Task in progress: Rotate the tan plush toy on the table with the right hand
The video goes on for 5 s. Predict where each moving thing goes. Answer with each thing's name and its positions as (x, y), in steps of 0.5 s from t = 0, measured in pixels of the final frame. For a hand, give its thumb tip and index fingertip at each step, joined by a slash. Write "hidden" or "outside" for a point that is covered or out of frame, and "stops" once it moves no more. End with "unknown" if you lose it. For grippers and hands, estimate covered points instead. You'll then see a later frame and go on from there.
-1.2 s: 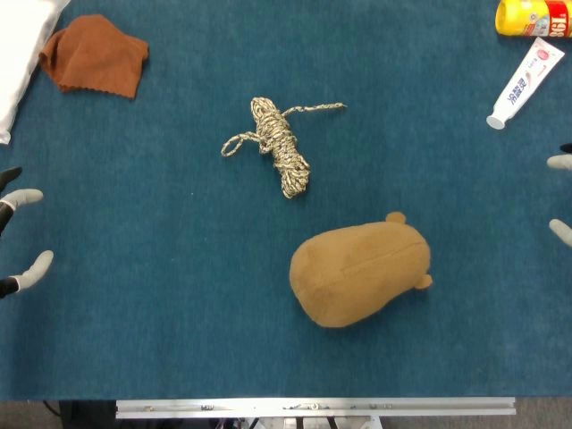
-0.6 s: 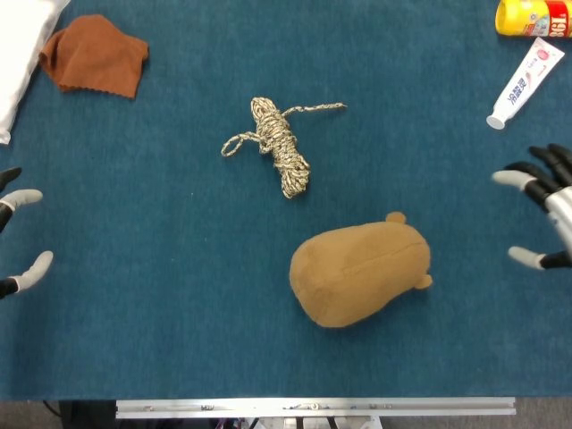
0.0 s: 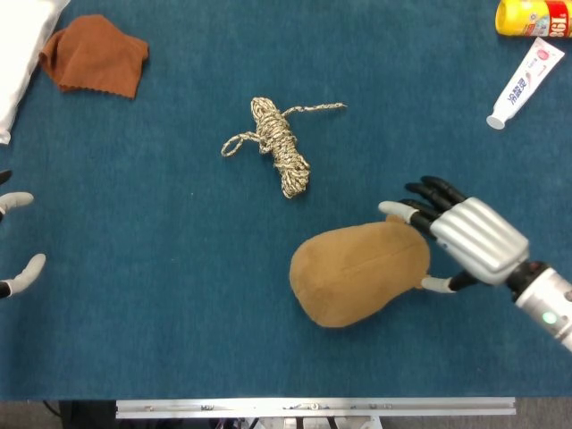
tan plush toy: (359, 271) (359, 271) (359, 268) (363, 241) (358, 237) (356, 235) (355, 234) (355, 232) stops
right robot hand: (422, 282)/(380, 206) (403, 290)/(357, 218) (397, 289)/(355, 225) (397, 261)/(367, 203) (400, 259)/(366, 190) (406, 256)/(372, 180) (408, 248)/(378, 182) (408, 246)/(378, 182) (412, 252)/(378, 171) (407, 245)/(376, 180) (405, 242)/(375, 180)

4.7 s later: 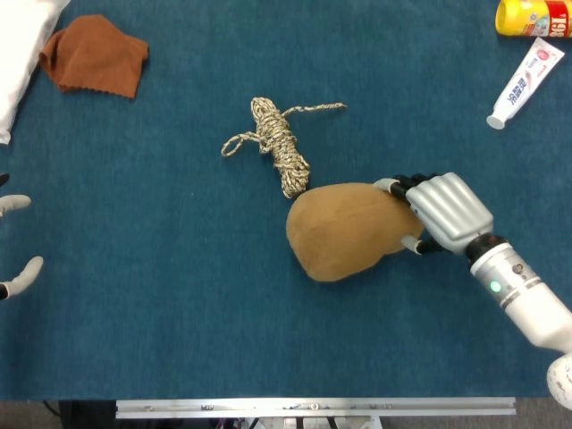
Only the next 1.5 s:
right robot hand: (402, 240)/(374, 186) (407, 244)/(375, 176) (445, 231)/(421, 151) (498, 208)/(489, 121)

